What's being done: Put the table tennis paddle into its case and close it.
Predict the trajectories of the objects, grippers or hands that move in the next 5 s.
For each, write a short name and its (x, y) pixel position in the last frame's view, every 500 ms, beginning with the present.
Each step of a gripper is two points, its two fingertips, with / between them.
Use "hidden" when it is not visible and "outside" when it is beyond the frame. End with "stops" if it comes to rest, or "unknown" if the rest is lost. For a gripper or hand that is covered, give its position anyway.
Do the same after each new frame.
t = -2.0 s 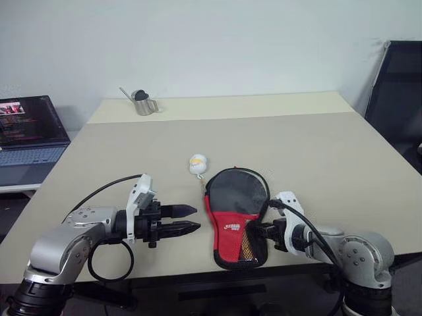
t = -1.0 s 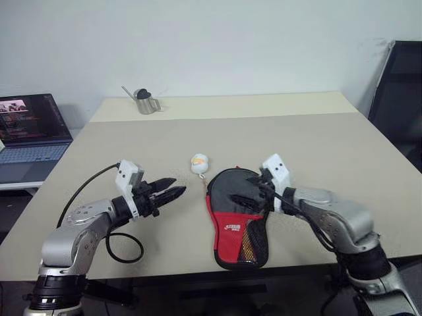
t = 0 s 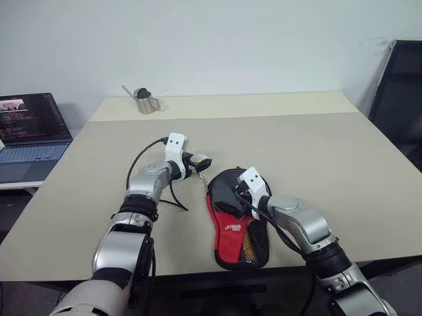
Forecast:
white plush zipper charm: (199, 165) (202, 165) (206, 165) (215, 158) hidden hidden hidden (238, 157) (240, 158) (243, 160) (244, 161)
left gripper: (199, 156)/(212, 160) (202, 160)/(211, 164) (204, 163)/(211, 167) (213, 158)/(219, 162) (229, 152)/(234, 156) (251, 158)/(254, 163) (254, 163)/(259, 168) (237, 142)/(251, 150) (229, 145)/(245, 157) (227, 163)/(240, 182) (228, 178)/(240, 202)
right gripper: (231, 189)/(214, 205) (237, 188)/(220, 203) (242, 188)/(226, 201) (238, 190)/(222, 204) (238, 197)/(222, 211) (240, 202)/(223, 216) (239, 202)/(222, 216) (235, 199)/(218, 214) (245, 190)/(228, 206) (263, 179)/(248, 194) (271, 163)/(255, 177)

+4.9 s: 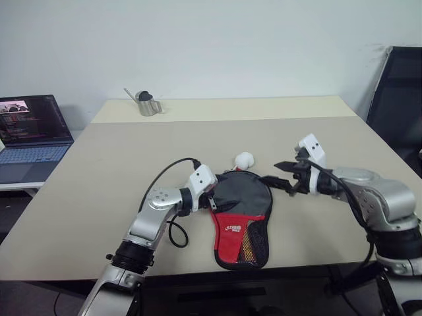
red and black paddle case: (241, 218) (240, 218) (240, 218) (239, 218) (240, 218) (243, 218) (247, 219) (247, 219) (247, 219) (247, 219) (250, 218)
white plush zipper charm: (245, 161) (243, 161) (242, 161) (242, 160) (243, 160) (251, 161) (264, 165) (267, 169) stops
left gripper: (229, 177)/(240, 201) (227, 183)/(238, 206) (225, 189)/(237, 212) (223, 191)/(236, 214) (225, 189)/(238, 212) (231, 187)/(245, 209) (234, 191)/(247, 213) (236, 190)/(249, 212) (237, 189)/(250, 211) (238, 189)/(250, 211) (247, 186)/(258, 208)
right gripper: (274, 165)/(258, 178) (258, 159)/(246, 170) (243, 153)/(234, 162) (237, 156)/(232, 163) (238, 158)/(235, 163) (246, 160)/(243, 164) (265, 165)/(261, 171) (287, 172)/(282, 181) (278, 152)/(265, 158) (265, 162)/(258, 165) (263, 165)/(259, 168)

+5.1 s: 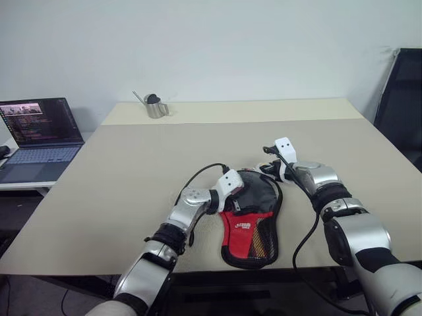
red and black paddle case: (251, 218) (243, 219) (245, 219) (253, 221) (260, 222) (260, 223) (264, 224) (266, 224) stops
white plush zipper charm: (266, 171) (265, 171) (271, 174) (291, 187) (305, 194) (316, 172) (332, 187) (331, 225) (322, 268) (313, 311) (294, 309)
left gripper: (249, 185)/(260, 207) (244, 188)/(255, 213) (246, 191)/(256, 215) (254, 192)/(263, 215) (260, 193)/(270, 216) (262, 192)/(273, 216) (265, 193)/(276, 216) (270, 193)/(281, 217) (274, 194)/(285, 218) (278, 195)/(289, 220) (280, 195)/(291, 219)
right gripper: (263, 165)/(259, 169) (262, 166)/(258, 169) (268, 169)/(264, 172) (286, 181)/(281, 185) (302, 188)/(297, 191) (314, 165)/(309, 168) (330, 180)/(324, 183) (329, 214)/(322, 221) (322, 259)/(314, 268) (315, 305)/(307, 315) (308, 267)/(299, 281)

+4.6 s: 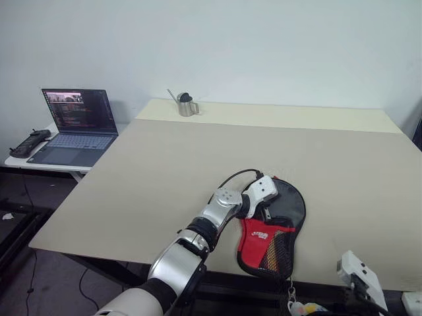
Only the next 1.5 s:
red and black paddle case: (270, 226) (268, 225) (264, 224) (257, 222)
white plush zipper charm: (310, 312) (290, 308) (274, 305) (270, 296)
left gripper: (280, 196)/(290, 221) (280, 194)/(291, 219) (277, 192)/(289, 217) (215, 189)/(227, 212)
right gripper: (313, 307)/(305, 315) (307, 257)/(298, 272) (303, 203)/(293, 224) (295, 176)/(283, 195)

